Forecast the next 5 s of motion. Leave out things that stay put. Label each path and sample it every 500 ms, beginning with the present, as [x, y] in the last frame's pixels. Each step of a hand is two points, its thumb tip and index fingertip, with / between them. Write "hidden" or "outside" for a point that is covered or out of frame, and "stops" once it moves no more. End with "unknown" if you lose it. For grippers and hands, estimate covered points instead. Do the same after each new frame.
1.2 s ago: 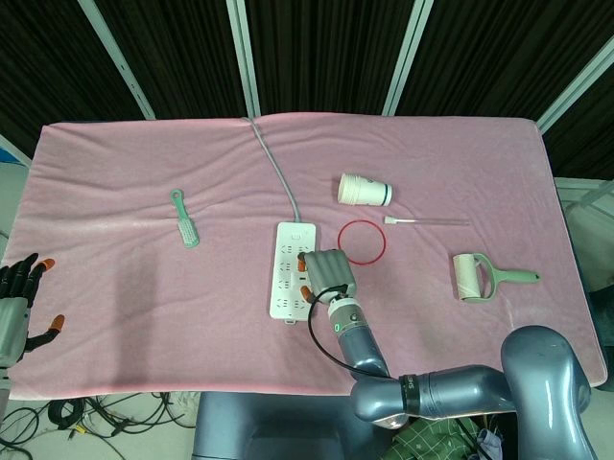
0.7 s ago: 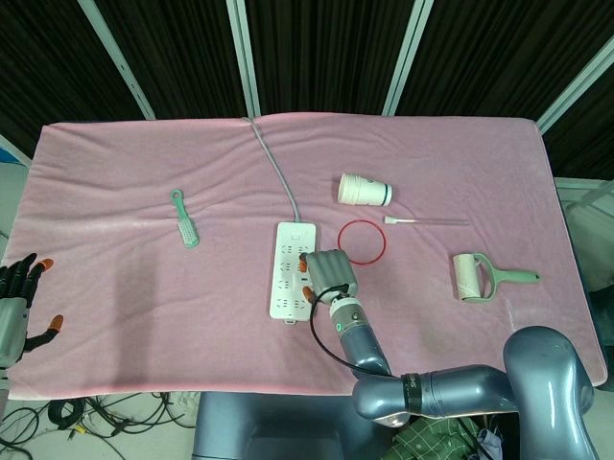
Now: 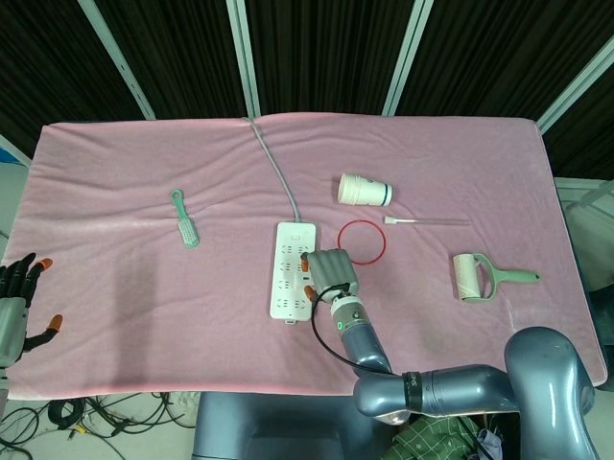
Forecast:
white power strip: [293, 271] [292, 272] [291, 272] [290, 273] [290, 273] [285, 276] [283, 278] [282, 279] stops
white USB charger plug: [307, 279] [302, 281] [300, 280] [301, 283] [302, 284] [298, 287] [295, 287] [294, 289] stops
right robot hand: [307, 287]/[305, 269] [303, 288]/[300, 271] [300, 288]/[298, 270] [300, 291]/[297, 273] [302, 292]/[298, 274] [296, 295]/[292, 277] [293, 298]/[288, 278] [292, 299]/[286, 280] [292, 300]/[285, 281] [297, 308]/[284, 271] [312, 310]/[296, 254]

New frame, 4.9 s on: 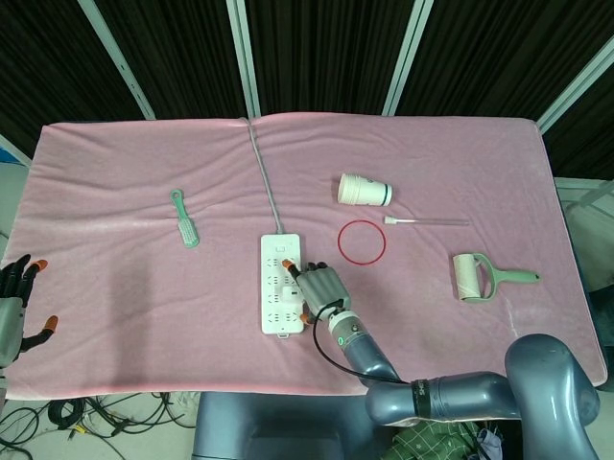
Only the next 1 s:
right robot hand: [302, 316]/[284, 262] [352, 284]/[343, 223] [458, 299]/[456, 237]

